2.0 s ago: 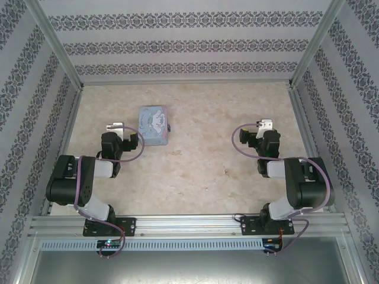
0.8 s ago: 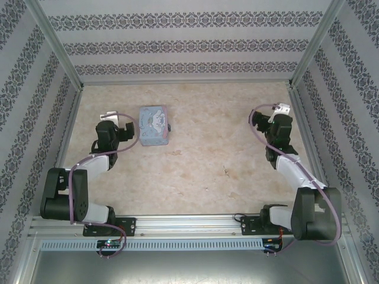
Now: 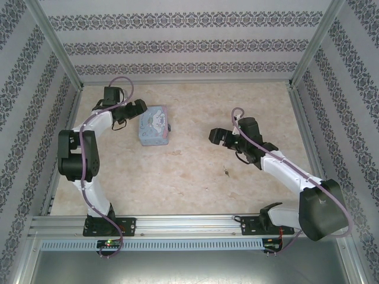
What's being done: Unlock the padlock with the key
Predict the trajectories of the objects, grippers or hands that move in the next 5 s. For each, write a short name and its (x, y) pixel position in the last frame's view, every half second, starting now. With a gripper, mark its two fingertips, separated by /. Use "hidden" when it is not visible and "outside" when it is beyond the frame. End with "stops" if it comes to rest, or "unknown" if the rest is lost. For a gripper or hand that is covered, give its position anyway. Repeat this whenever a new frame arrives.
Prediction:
light blue cartoon tin box: (153, 125) (174, 127) (178, 128) (180, 129) (181, 128) (181, 130) (183, 132) stops
small blue padlock: (169, 128) (185, 137) (186, 141) (186, 142) (185, 142) (182, 145) (182, 147) stops
robot's left gripper: (129, 116)/(144, 108) (169, 108)/(183, 104) (159, 117)/(174, 113) (154, 132)/(169, 124) (161, 125)/(174, 116) (161, 123)/(175, 113) (164, 124)/(178, 115) (163, 123)/(178, 116) (151, 136)/(168, 129) (146, 136)/(164, 131) (137, 132)/(157, 128)
robot's right gripper: (212, 134)/(228, 139) (205, 144)/(222, 147) (204, 137)/(221, 140) (196, 117)/(212, 122) (188, 121)/(202, 127) (186, 129)/(200, 134) (187, 132)/(201, 137) (200, 125)/(217, 131) (216, 161)/(230, 162) (220, 169)/(230, 168) (221, 170)/(230, 169)

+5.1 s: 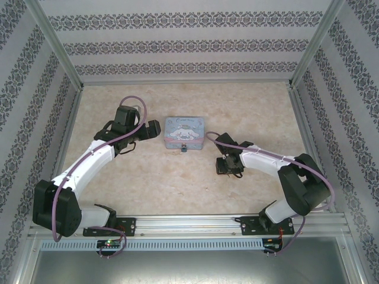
small metal keys on a ring: (226, 171) (226, 171) (222, 171) (219, 166) (213, 161) (206, 155) (204, 153) (202, 151) (200, 150) (198, 142) (196, 130)
robot's left gripper: (137, 132)/(157, 128) (140, 127)/(159, 122) (142, 129)/(161, 123) (150, 134)/(167, 128) (175, 144)/(188, 136) (190, 147)/(198, 141) (195, 146)/(201, 142) (196, 145)/(199, 142) (197, 143)/(199, 142) (199, 141)/(199, 141) (192, 124)/(192, 124)
robot's right gripper: (221, 170)/(229, 170) (224, 170)/(228, 170) (222, 167)/(222, 167) (221, 160)/(221, 160) (213, 156)/(214, 156) (206, 150)/(206, 150) (202, 147)/(203, 147) (202, 147)/(202, 147) (201, 146)/(202, 146) (201, 144)/(208, 148) (208, 125)/(218, 136)

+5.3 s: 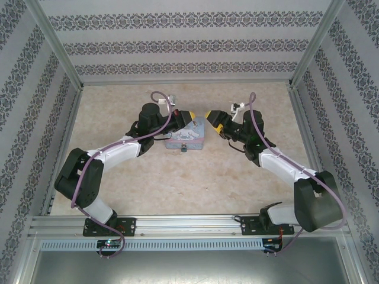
small metal keys on a ring: (194, 122) (197, 118) (196, 118) (196, 119) (196, 120) (195, 122) (194, 121) (195, 121) (199, 122) (202, 124) (198, 125)
robot's left gripper: (194, 116)/(194, 116) (195, 110)/(195, 110) (196, 110)/(196, 110) (195, 111)/(196, 111) (195, 111)/(195, 111) (195, 111)/(195, 110) (195, 111)/(195, 111) (193, 113)/(193, 113) (192, 114)/(193, 112) (171, 122)/(185, 115) (160, 154)/(177, 152)
robot's right gripper: (205, 115)/(211, 123) (198, 115)/(200, 118) (196, 115)/(198, 118) (196, 115)/(196, 116) (195, 115)/(196, 117) (194, 116)/(195, 117) (195, 118)/(195, 119) (195, 119)/(195, 120) (196, 119)/(196, 119) (204, 124)/(205, 124) (201, 124)/(201, 124)

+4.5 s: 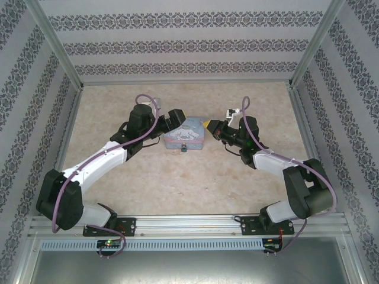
light blue cartoon tin box: (184, 133) (184, 133) (184, 133) (185, 133) (187, 130) (187, 129) (188, 128) stops
small metal keys on a ring: (202, 124) (198, 125) (195, 127) (194, 125) stops
robot's left gripper: (170, 122)/(184, 115) (160, 154)/(177, 152) (170, 155)/(185, 155) (176, 152)/(190, 153) (182, 147)/(195, 150) (184, 146)/(198, 149) (189, 145)/(202, 149) (195, 147)/(206, 148) (189, 145)/(201, 146) (183, 144)/(197, 146) (182, 143)/(196, 146)
robot's right gripper: (204, 124)/(205, 124) (201, 124)/(201, 124) (196, 127)/(197, 128) (194, 126)/(195, 126) stops

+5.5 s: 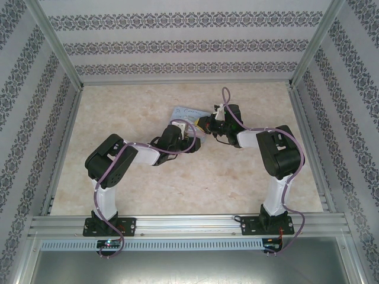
small metal keys on a ring: (194, 123) (193, 123) (193, 123) (193, 123) (192, 123) (192, 123) (192, 123) (192, 123) (192, 123) (194, 126) (198, 140)
robot's left gripper: (186, 140)/(199, 141) (187, 140)/(199, 140) (187, 141)/(197, 139) (188, 141)/(196, 138) (187, 141)/(194, 137) (188, 141)/(193, 137) (188, 141)/(193, 137) (188, 140)/(191, 138) (188, 139)/(188, 139) (187, 142)/(188, 141) (187, 146)/(187, 146)
robot's right gripper: (195, 124)/(195, 124) (195, 124)/(195, 124) (195, 124)/(195, 124) (195, 123)/(195, 124) (195, 123)/(195, 123) (195, 123)/(195, 124) (194, 123)/(194, 123) (194, 123)/(194, 123) (194, 123)/(194, 123) (197, 125)/(197, 125) (200, 140)/(200, 140)

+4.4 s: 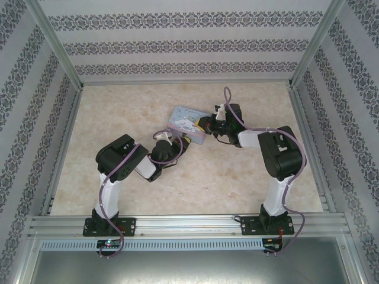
small metal keys on a ring: (194, 124) (198, 135) (198, 156) (196, 156) (195, 156) (194, 153) (193, 152) (193, 151) (193, 150) (193, 149) (193, 146)
robot's right gripper: (196, 124)/(196, 124) (200, 135)/(200, 136) (199, 156)/(199, 157) (199, 155)/(199, 155) (197, 156)/(197, 157) (196, 153)/(196, 153) (195, 153)/(195, 153) (195, 152)/(195, 152) (196, 151)/(196, 151) (195, 149)/(195, 149) (195, 148)/(195, 148)

